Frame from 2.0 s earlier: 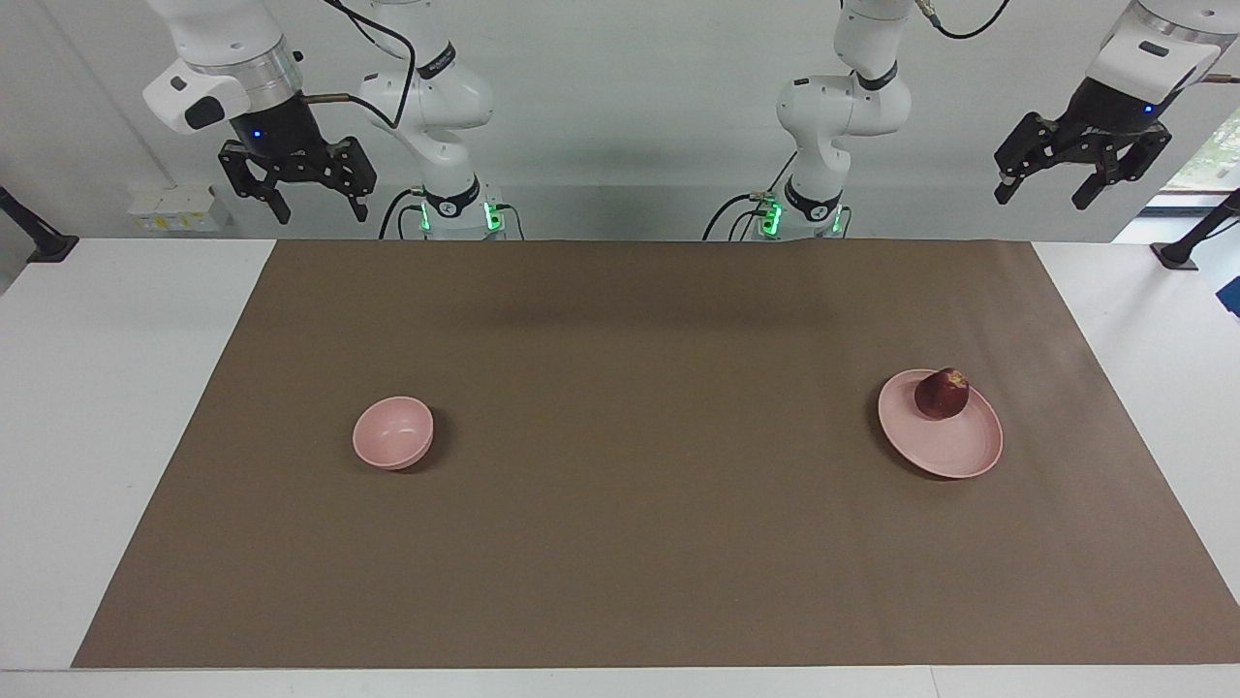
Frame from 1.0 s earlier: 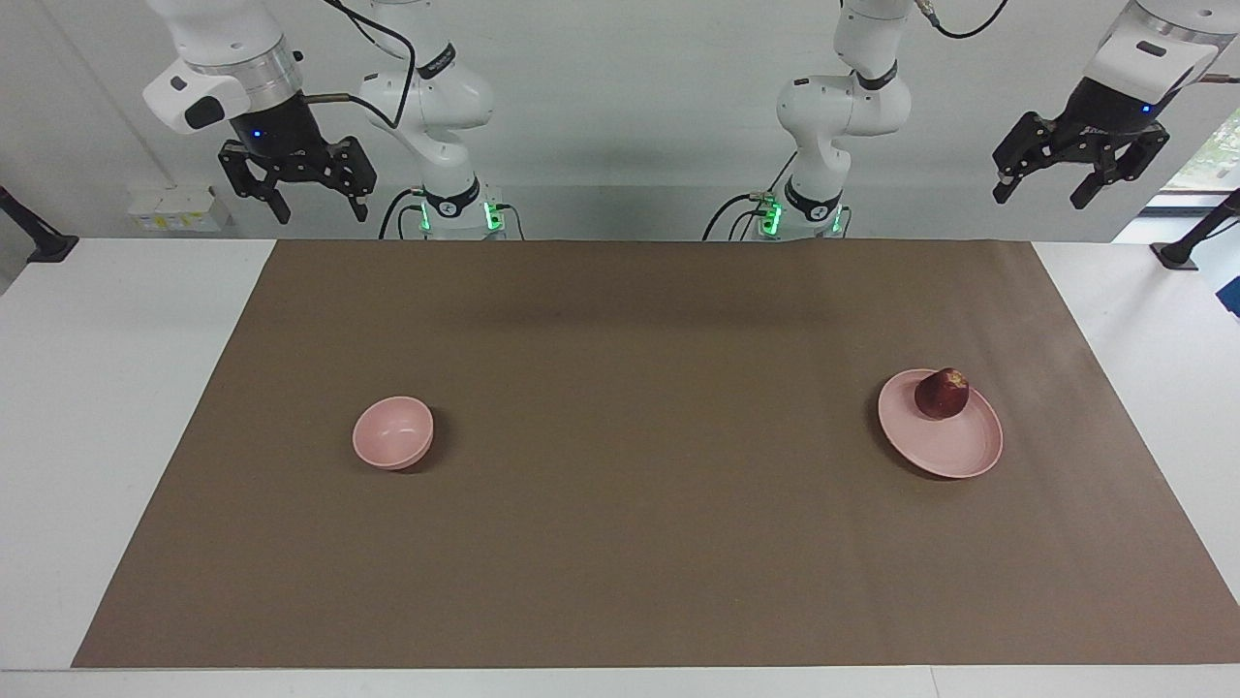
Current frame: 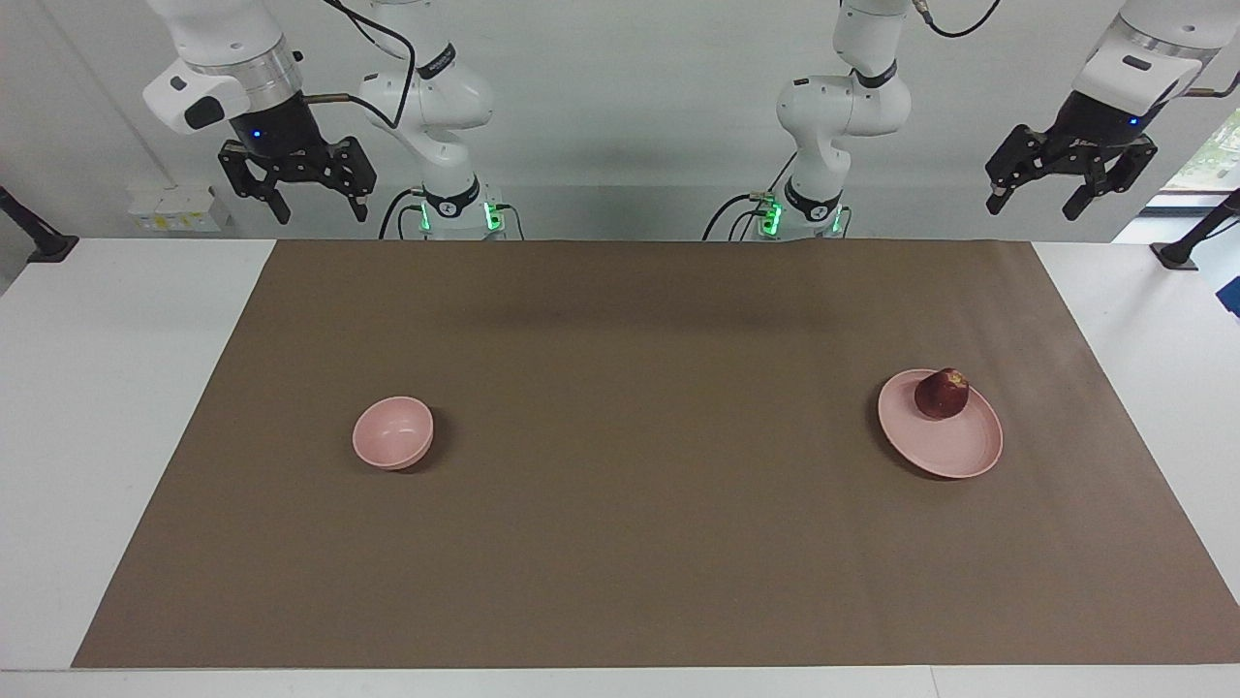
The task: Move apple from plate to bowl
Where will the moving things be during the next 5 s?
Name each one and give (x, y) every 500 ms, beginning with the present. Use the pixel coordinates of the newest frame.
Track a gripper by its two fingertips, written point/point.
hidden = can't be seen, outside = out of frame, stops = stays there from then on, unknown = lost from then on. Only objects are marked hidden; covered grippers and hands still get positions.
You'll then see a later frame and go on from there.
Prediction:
dark red apple: (942, 394) (942, 394) (942, 394) (942, 394) (942, 394) (943, 395) (945, 399) (944, 403) (906, 395) (846, 372) (787, 342)
robot's left gripper: (996, 210)/(1067, 215) (974, 257)/(1041, 261) (960, 330)/(1022, 334) (952, 390)/(1008, 393) (929, 399)/(981, 403) (929, 398)/(967, 402) (931, 403)/(967, 406) (932, 405)/(969, 409) (898, 396)/(933, 405) (835, 368)/(864, 382) (787, 334)/(806, 354)
robot's right gripper: (288, 218)/(360, 216) (288, 217)/(360, 216) (288, 217)/(360, 216) (289, 217)/(360, 216) (289, 217)/(360, 216) (289, 217)/(360, 216) (287, 215)/(358, 214) (291, 216)/(362, 214) (350, 274)/(417, 270) (447, 312)/(506, 314) (529, 303)/(575, 313)

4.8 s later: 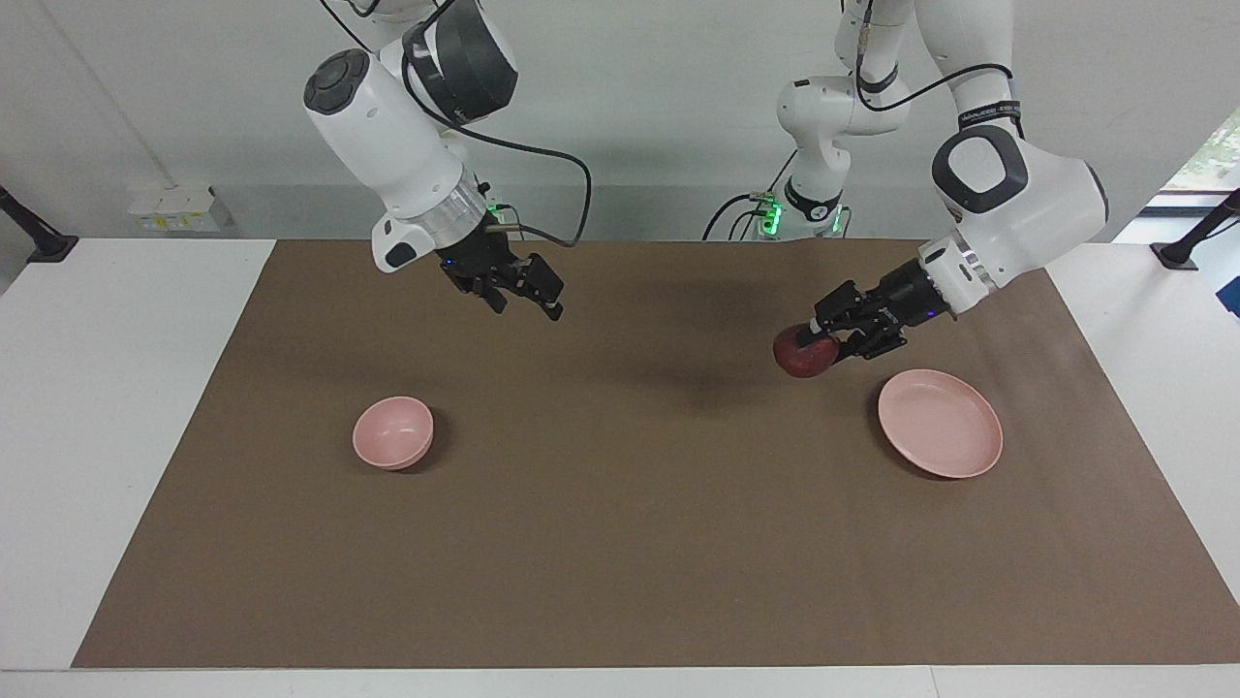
dark red apple: (804, 351) (760, 327) (707, 317) (681, 316) (680, 311) (680, 306) (680, 302) (679, 303) (670, 305) (612, 318) (521, 352)
robot's left gripper: (800, 344)/(824, 362) (759, 315)/(774, 339) (711, 304)/(725, 331) (677, 300)/(693, 328) (674, 294)/(690, 323) (672, 287)/(689, 317) (674, 286)/(690, 315) (674, 286)/(690, 315) (681, 275)/(703, 317) (730, 318)/(773, 350) (780, 337)/(835, 362)
robot's right gripper: (501, 308)/(553, 314) (562, 295)/(598, 313) (619, 280)/(636, 311) (654, 277)/(669, 312) (660, 281)/(677, 315) (658, 287)/(675, 323) (664, 293)/(678, 321) (665, 293)/(679, 321) (654, 300)/(671, 325) (593, 316)/(620, 336) (489, 355)/(527, 368)

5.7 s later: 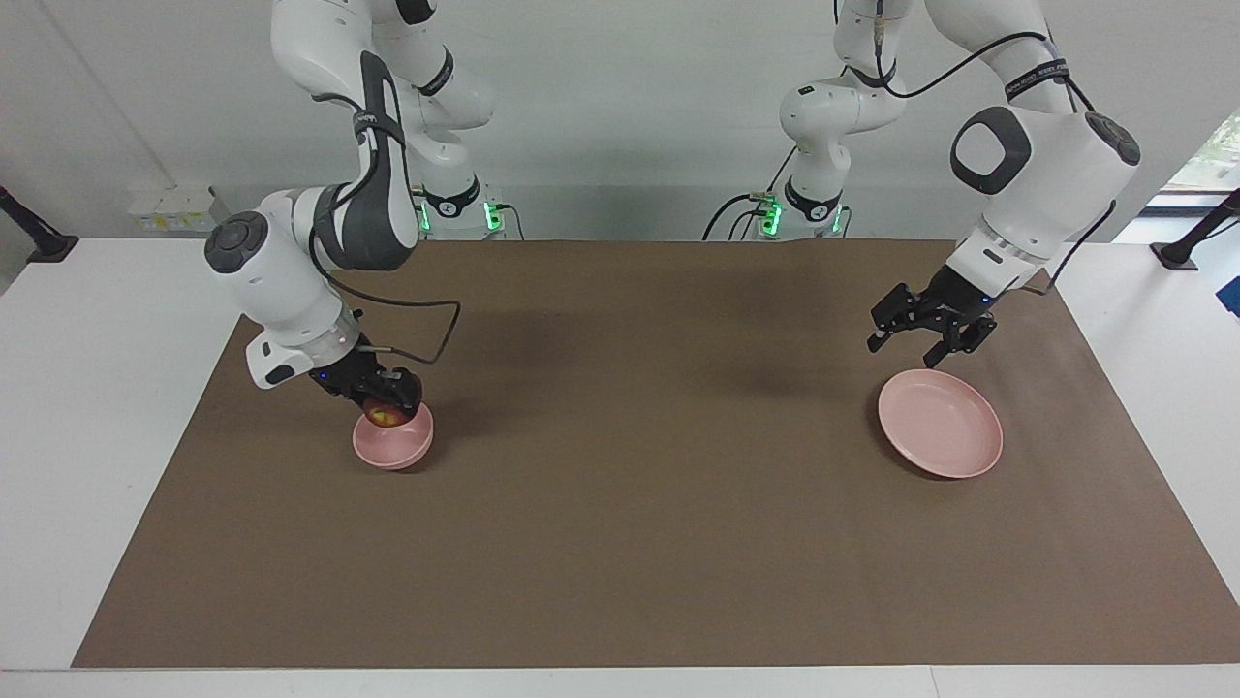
dark red apple: (389, 401) (389, 425) (390, 432) stops
robot's left gripper: (872, 350)/(924, 365) (878, 350)/(935, 364) (933, 325)/(998, 337) (980, 219)/(1053, 229) (972, 196)/(1045, 204) (971, 195)/(1045, 203) (977, 192)/(1050, 198) stops
robot's right gripper: (370, 405)/(410, 410) (369, 427)/(408, 432) (368, 435)/(407, 440) (369, 439)/(412, 445) (360, 433)/(412, 439) (327, 365)/(388, 369) (342, 302)/(406, 309) (321, 244)/(389, 253) (294, 188)/(364, 197) (285, 194)/(355, 200) (287, 200)/(358, 204)

